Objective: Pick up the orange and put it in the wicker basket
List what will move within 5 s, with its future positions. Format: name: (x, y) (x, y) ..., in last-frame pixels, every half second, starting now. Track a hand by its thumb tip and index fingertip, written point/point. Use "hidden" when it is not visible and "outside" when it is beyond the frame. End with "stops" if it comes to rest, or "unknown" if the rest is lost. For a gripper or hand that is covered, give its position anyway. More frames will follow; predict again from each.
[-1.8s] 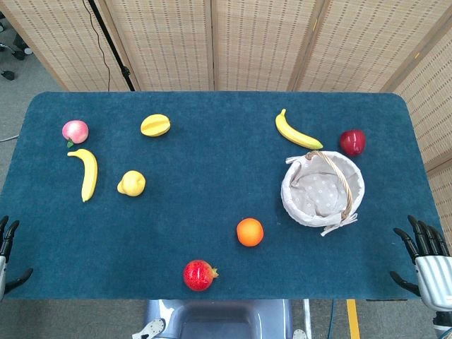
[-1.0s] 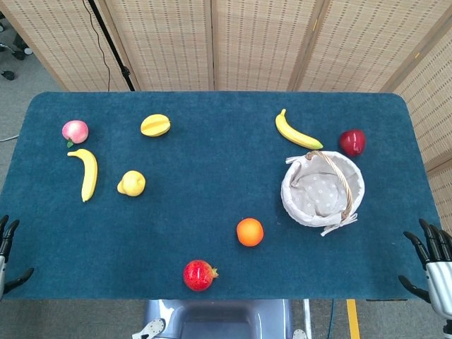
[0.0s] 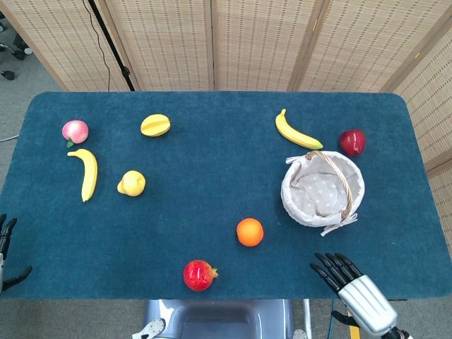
orange: (250, 232) (250, 232) (250, 232) (250, 232) (250, 232) (248, 234) (248, 234) (248, 234) (250, 238) (258, 239) (262, 251)
left robot hand: (31, 267)/(16, 218) (30, 266)/(15, 218) (29, 266)/(12, 218) (27, 266)/(10, 218) (24, 265)/(6, 217) (24, 265)/(5, 217) (24, 265)/(4, 217) (23, 264)/(3, 216) (22, 264)/(2, 216) (23, 264)/(2, 216) (25, 265)/(6, 217)
right robot hand: (332, 312)/(311, 265) (309, 295)/(285, 249) (295, 278)/(271, 234) (283, 262)/(260, 219) (280, 260)/(260, 217) (271, 264)/(250, 221) (265, 268)/(246, 224) (259, 265)/(241, 222) (253, 259)/(239, 225) (256, 255)/(246, 226) (261, 267)/(249, 236)

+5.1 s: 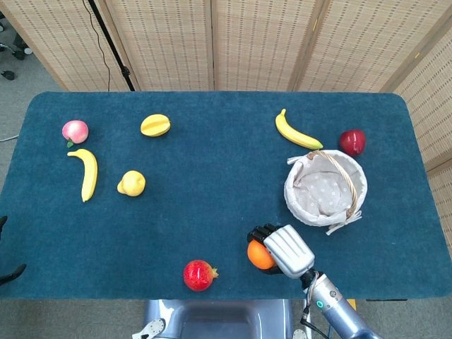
orange: (263, 254) (266, 235) (272, 221) (279, 213) (287, 214) (307, 208) (330, 197) (324, 193) (324, 193) (332, 196) (330, 197)
right robot hand: (262, 270)/(249, 239) (263, 252)/(251, 221) (269, 238)/(258, 206) (276, 230)/(265, 198) (286, 232)/(273, 199) (303, 225)/(293, 192) (322, 213)/(318, 182) (322, 215)/(313, 175) (331, 220)/(320, 176) (361, 236)/(356, 198) (391, 260)/(392, 228)

